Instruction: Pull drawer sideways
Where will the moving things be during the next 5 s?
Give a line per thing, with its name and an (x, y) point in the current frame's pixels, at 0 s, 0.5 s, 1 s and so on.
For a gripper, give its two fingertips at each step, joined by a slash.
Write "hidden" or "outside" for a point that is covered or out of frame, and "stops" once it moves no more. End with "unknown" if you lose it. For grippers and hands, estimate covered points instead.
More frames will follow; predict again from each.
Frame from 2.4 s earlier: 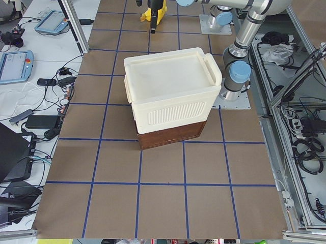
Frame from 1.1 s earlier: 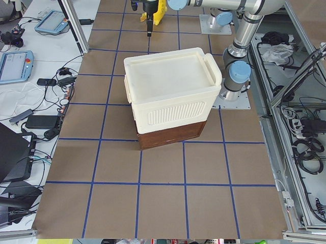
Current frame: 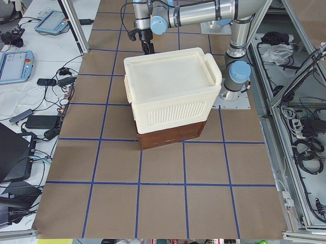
black two-finger gripper: (149, 58)/(154, 57) (149, 66)/(154, 64) (149, 73)/(155, 71) (150, 77)/(156, 76) (151, 82)/(157, 81) (152, 84)/(157, 82) (152, 86)/(158, 84) stops

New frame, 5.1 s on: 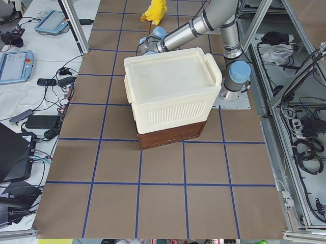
black two-finger gripper: (153, 85)/(155, 85) (153, 85)/(155, 85) (153, 85)/(155, 84) (153, 84)/(155, 84) (152, 83)/(154, 83) (151, 82)/(154, 81) (150, 80)/(152, 79) (149, 77)/(152, 77) (148, 75)/(152, 74) (147, 72)/(151, 72) (146, 70)/(151, 69)

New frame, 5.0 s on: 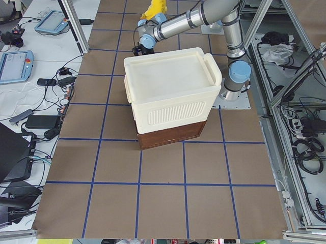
black two-finger gripper: (146, 70)/(151, 69) (146, 70)/(151, 69) (145, 65)/(150, 64) (143, 58)/(148, 57) (145, 47)/(150, 45) (147, 40)/(151, 37) (148, 37)/(149, 35) (148, 35)/(149, 33) (149, 35)/(150, 33) (151, 35)/(152, 33) (153, 35)/(154, 33)

